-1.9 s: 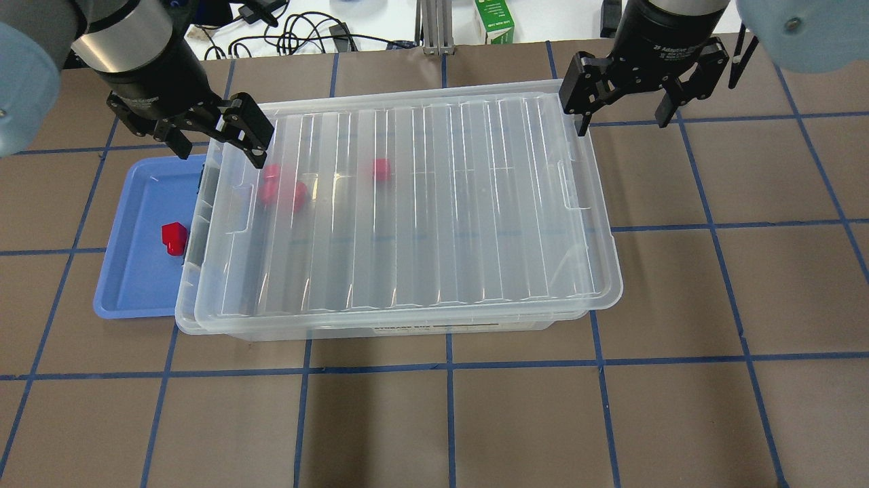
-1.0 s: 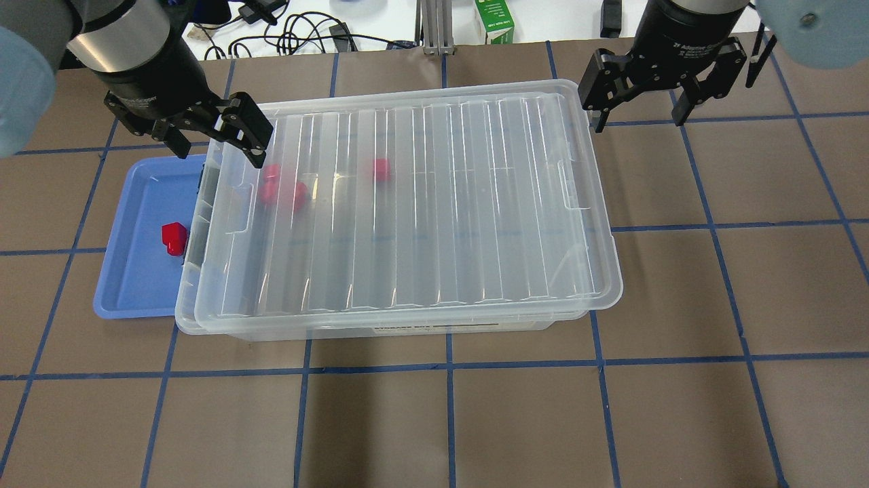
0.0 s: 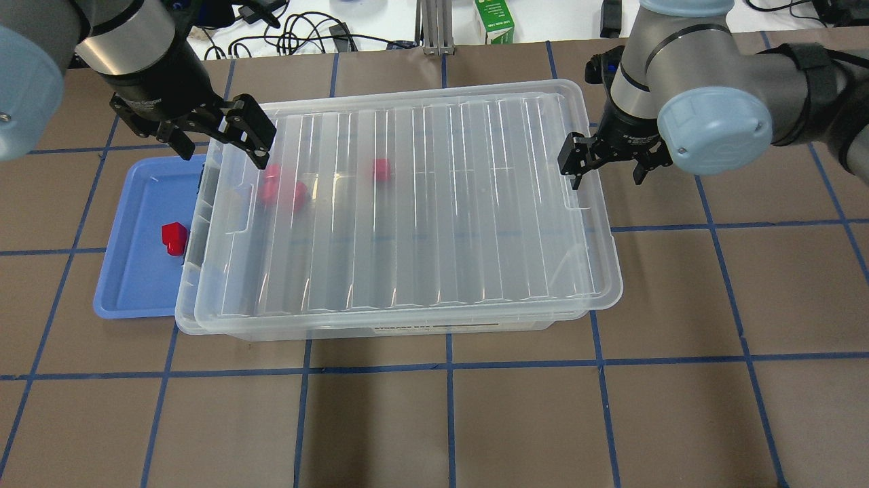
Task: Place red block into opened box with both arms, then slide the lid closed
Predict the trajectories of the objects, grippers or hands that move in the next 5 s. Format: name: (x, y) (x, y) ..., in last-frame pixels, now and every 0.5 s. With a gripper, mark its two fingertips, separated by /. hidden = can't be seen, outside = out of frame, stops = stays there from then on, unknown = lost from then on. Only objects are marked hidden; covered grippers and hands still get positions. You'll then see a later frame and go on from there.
clear plastic lid: (405, 203) (443, 202) (481, 200) (512, 199) (518, 199) (524, 199) stops
robot's right gripper: (581, 179)/(639, 176) (610, 183)/(670, 175) (663, 179)/(726, 166) (707, 179)/(772, 164) (716, 178)/(781, 163) (710, 148)/(778, 135) (674, 107)/(747, 107) (632, 108)/(707, 113) (631, 113)/(707, 116) stops

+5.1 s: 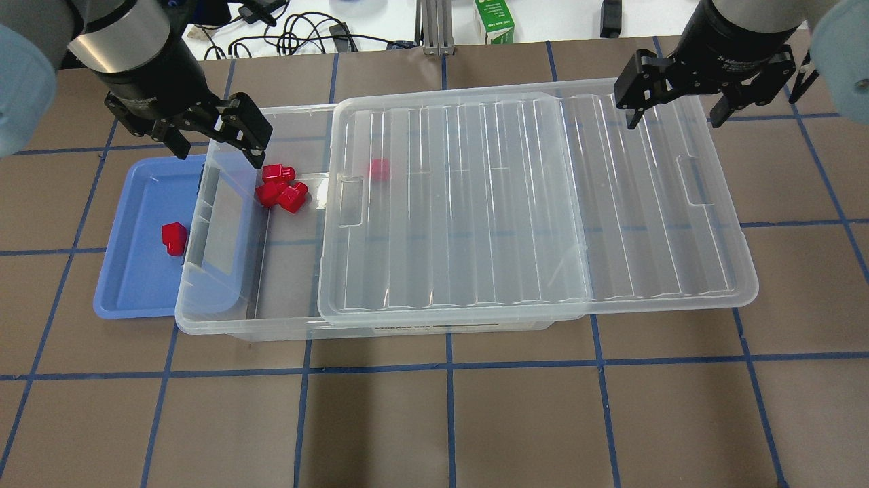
red block: (174, 239) (174, 239) (174, 239) (174, 239) (174, 239) (172, 238) (162, 221) (142, 185) (197, 176) (253, 199) (276, 224)
robot's left gripper: (189, 153)/(257, 161) (105, 160)/(169, 160) (87, 187)/(141, 182) (115, 225)/(162, 217) (148, 237)/(190, 223) (165, 240)/(193, 230) (160, 232)/(176, 227) (133, 187)/(151, 182) (192, 167)/(212, 166) (251, 195)/(271, 195) (275, 220)/(294, 219)

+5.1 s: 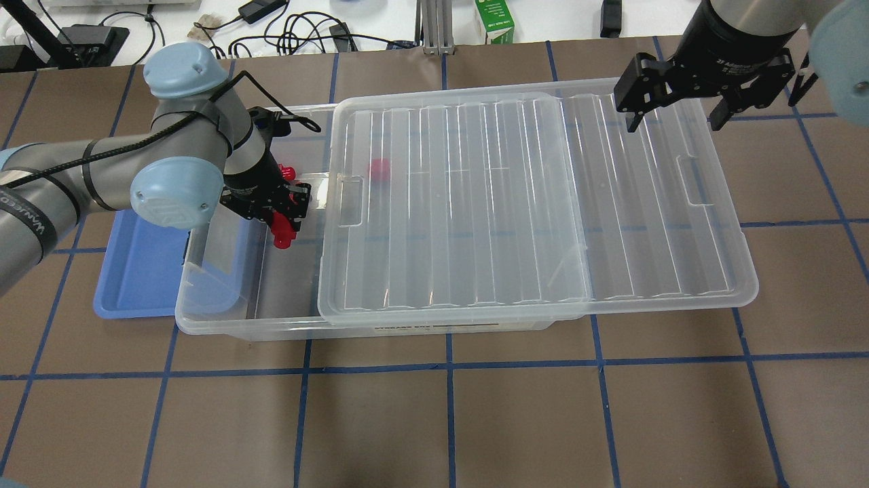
clear plastic lid: (525, 199) (525, 199) (525, 199) (525, 199) (525, 199) (525, 199) (525, 199) (518, 199) (469, 199) (438, 201) (408, 203)
red block: (281, 230) (287, 244) (292, 255) stops
robot's left gripper: (278, 227)/(297, 226) (283, 241)/(301, 240) (285, 250)/(303, 249) (281, 254)/(311, 253) (252, 236)/(301, 232) (247, 191)/(303, 185) (209, 144)/(278, 138) (192, 140)/(264, 135) stops
robot's right gripper: (634, 123)/(711, 123) (634, 122)/(711, 122) (634, 122)/(711, 122) (636, 122)/(713, 121) (706, 127)/(783, 126) (782, 164)/(854, 160) (746, 196)/(807, 193) (727, 195)/(786, 193) (677, 190)/(733, 189) (631, 187)/(688, 185) (604, 185)/(660, 184)

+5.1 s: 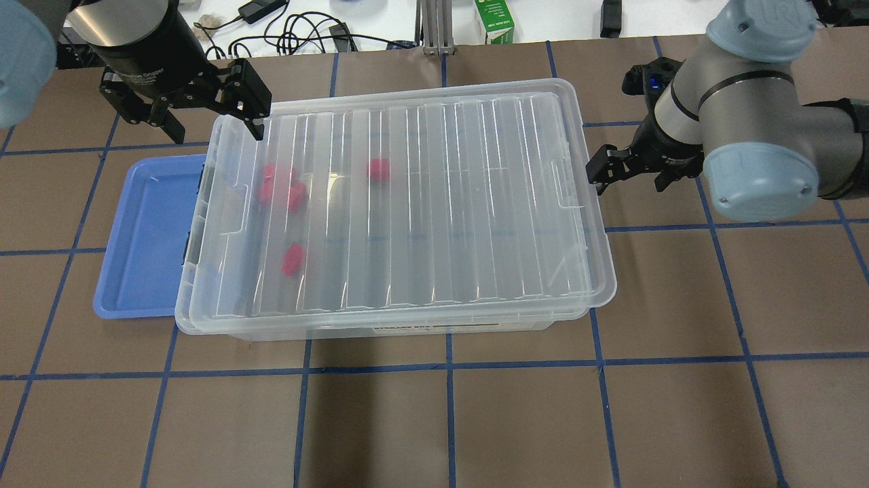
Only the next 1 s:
robot's right gripper: (603, 183)/(659, 182) (616, 147)/(677, 145) (605, 113)/(678, 112)

